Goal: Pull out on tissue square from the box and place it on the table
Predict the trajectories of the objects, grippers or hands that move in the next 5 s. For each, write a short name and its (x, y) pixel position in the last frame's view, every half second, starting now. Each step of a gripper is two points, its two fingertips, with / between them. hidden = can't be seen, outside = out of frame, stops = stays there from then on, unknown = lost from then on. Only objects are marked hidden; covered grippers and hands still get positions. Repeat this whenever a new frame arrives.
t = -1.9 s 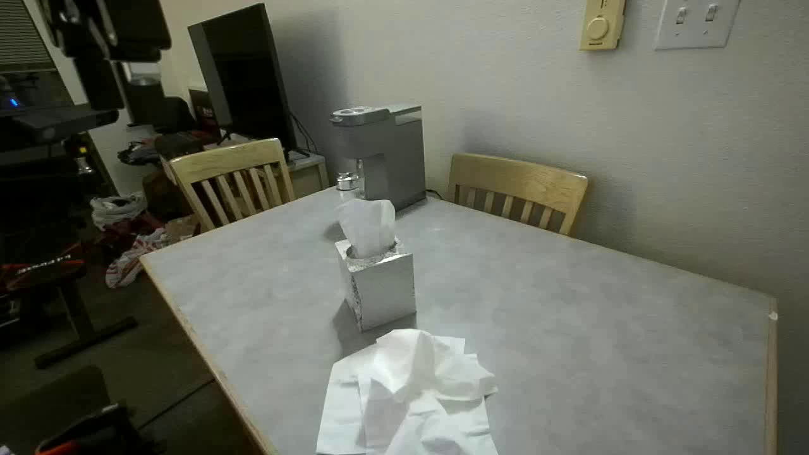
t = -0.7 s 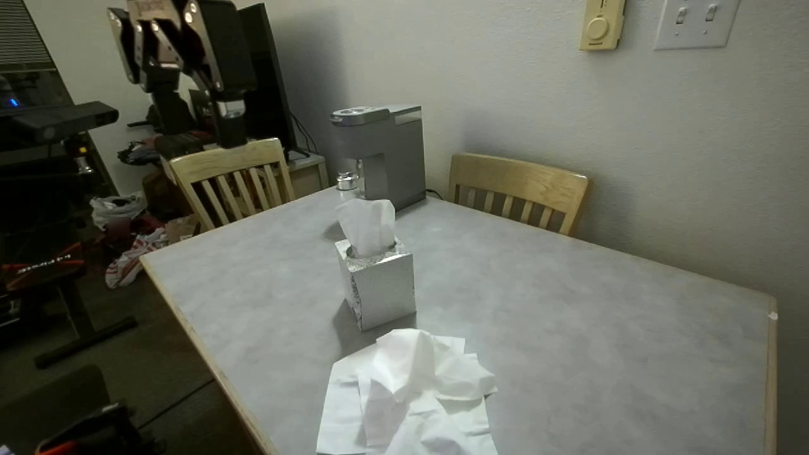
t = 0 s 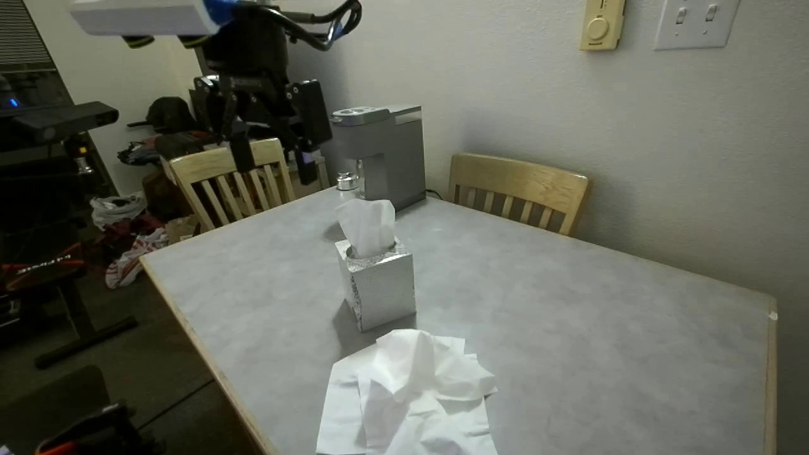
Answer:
gripper: (309, 180)/(250, 170) (327, 203)/(271, 195) (348, 203)/(300, 196) (361, 203)/(322, 193) (376, 206)/(345, 195) (382, 219)/(354, 209) (379, 221)/(352, 211) (375, 221)/(359, 215) (368, 218)/(366, 217) (366, 216)/(366, 216) (373, 210)/(373, 210)

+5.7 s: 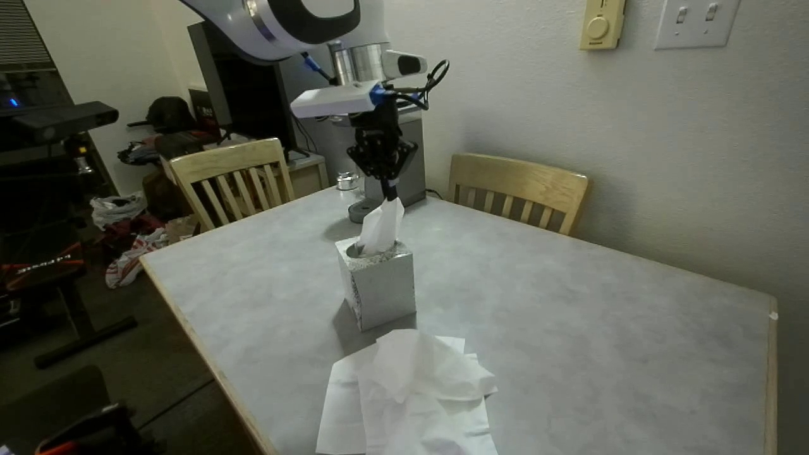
white tissue: (380, 226) (380, 227) (380, 227) (378, 226) (370, 218) (345, 185) (323, 160) (365, 198) (407, 213) (426, 287) (441, 367)
gripper: (392, 199)/(392, 199) (395, 202)/(394, 202) (396, 202)/(392, 201) (391, 201)/(391, 201) (387, 199)/(386, 199) (323, 123)/(323, 123) (312, 92)/(311, 92) (359, 136)/(358, 136) (414, 138)/(413, 138) (446, 199)/(445, 199) (445, 302)/(444, 302)

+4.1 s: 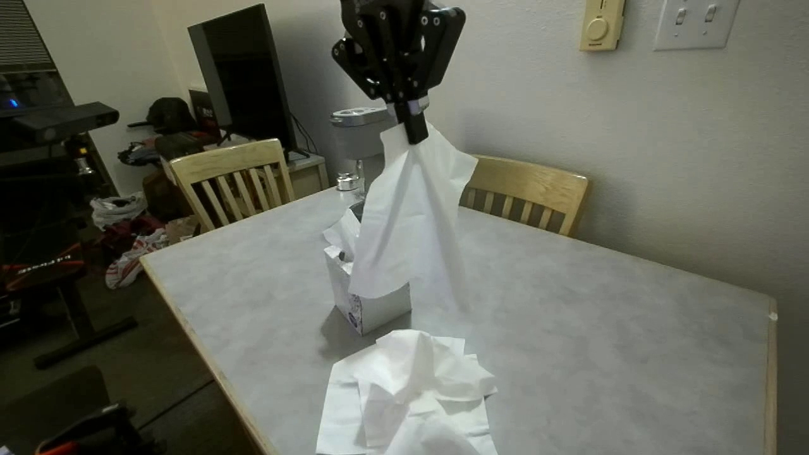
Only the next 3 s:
white tissue: (412, 215) (428, 298) (443, 377) (445, 419) (443, 425) (445, 420) (447, 415)
gripper: (420, 139)/(419, 139) (449, 211)/(448, 211) (444, 315)/(443, 314) (431, 403)/(430, 403) (427, 439)/(426, 438) (447, 408)/(421, 387) (441, 275)/(383, 239)

